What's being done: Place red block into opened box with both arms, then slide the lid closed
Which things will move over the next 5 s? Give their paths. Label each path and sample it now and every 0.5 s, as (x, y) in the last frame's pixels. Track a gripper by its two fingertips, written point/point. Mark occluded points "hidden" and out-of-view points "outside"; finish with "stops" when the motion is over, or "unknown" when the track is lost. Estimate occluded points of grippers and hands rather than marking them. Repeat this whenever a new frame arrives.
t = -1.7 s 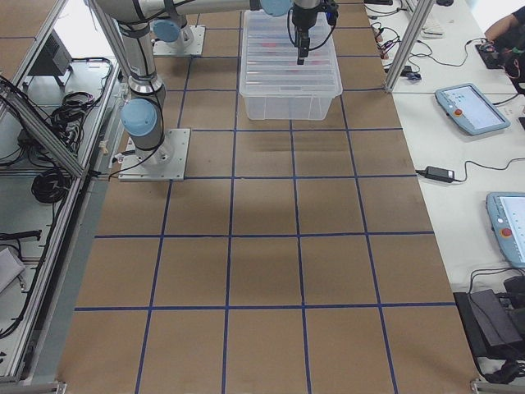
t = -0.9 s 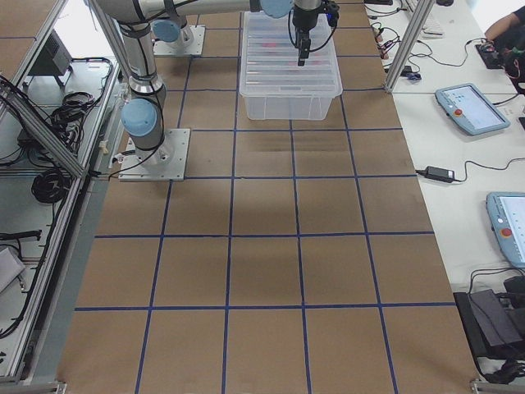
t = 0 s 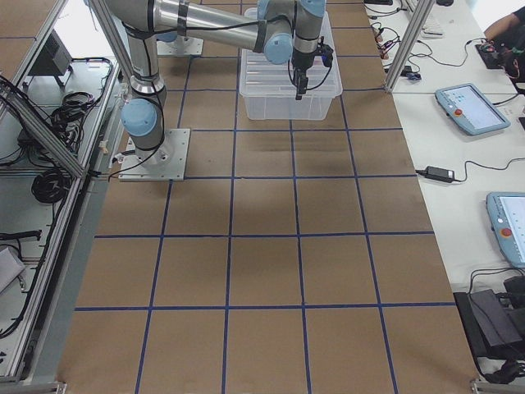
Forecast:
clear plastic box lid: (290, 53) (290, 54) (290, 56) (291, 67) (291, 76) (291, 82) stops
robot's left gripper: outside outside outside outside outside outside outside outside (281, 0)/(279, 9) (280, 12)/(277, 20) (281, 18)/(278, 26)
robot's right gripper: (295, 83)/(298, 98) (295, 89)/(298, 104) (294, 98)/(297, 112) (295, 110)/(297, 123) (296, 124)/(296, 138) (295, 130)/(295, 144) (297, 126)/(297, 140) (302, 76)/(305, 92) (293, 57)/(295, 73) stops

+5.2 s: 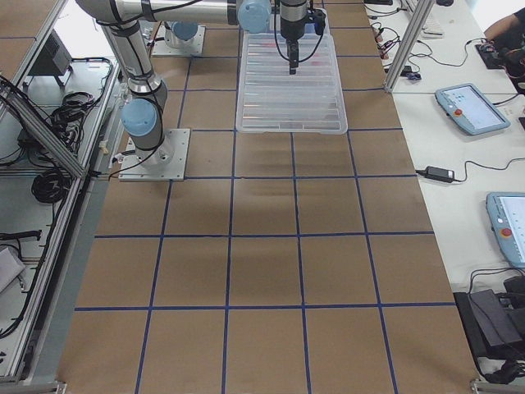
robot's left gripper: (280, 20)/(278, 26) (286, 13)/(285, 16) outside (295, 0)/(295, 4) (290, 16)/(291, 20) (289, 28)/(290, 32) (289, 34)/(290, 38) (289, 37)/(290, 41) (290, 37)/(291, 41) (294, 25)/(296, 35) (297, 9)/(299, 19)
robot's right gripper: (290, 56)/(293, 73) (291, 57)/(293, 74) (291, 57)/(293, 74) (292, 59)/(294, 76) (296, 67)/(297, 85) (296, 101)/(295, 120) (286, 128)/(285, 148) (280, 143)/(279, 163) (280, 140)/(279, 160) (280, 137)/(281, 156) (282, 133)/(283, 152)

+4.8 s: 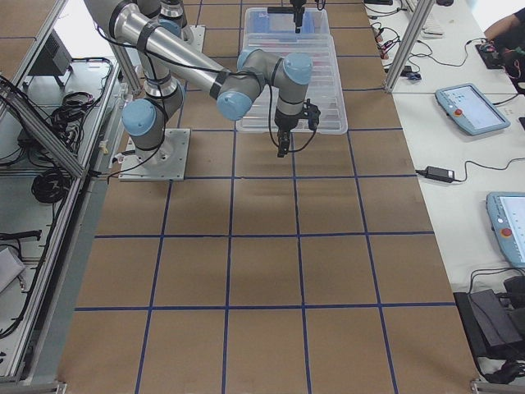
clear plastic box lid: (291, 83) (292, 78) (292, 72) (291, 63) (291, 56) stops
robot's left gripper: (296, 18)/(298, 28) outside/(296, 7) outside outside outside outside outside outside stops
robot's right gripper: (281, 136)/(281, 155) (283, 131)/(284, 150) (285, 122)/(287, 140) (286, 110)/(288, 127) (287, 100)/(289, 116) (288, 95)/(290, 110) (297, 76)/(301, 92) (294, 47)/(295, 64) (289, 47)/(290, 64) stops

